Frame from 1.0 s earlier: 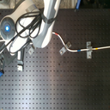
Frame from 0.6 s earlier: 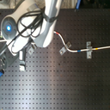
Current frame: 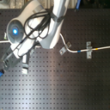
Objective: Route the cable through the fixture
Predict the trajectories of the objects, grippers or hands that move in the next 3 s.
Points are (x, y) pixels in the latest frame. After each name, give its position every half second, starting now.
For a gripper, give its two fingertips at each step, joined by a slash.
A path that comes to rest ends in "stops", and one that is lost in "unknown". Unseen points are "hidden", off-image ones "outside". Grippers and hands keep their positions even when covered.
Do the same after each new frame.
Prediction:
white cable with colored bands: (60, 34) (58, 37) (58, 38) (58, 38) (58, 37) (59, 37) (59, 36)
robot's right gripper: (33, 44)/(34, 44) (27, 43)/(28, 42) (30, 48)/(31, 48) (32, 47)/(32, 46) (32, 45)/(33, 44) (32, 44)/(33, 44) (32, 43)/(33, 43)

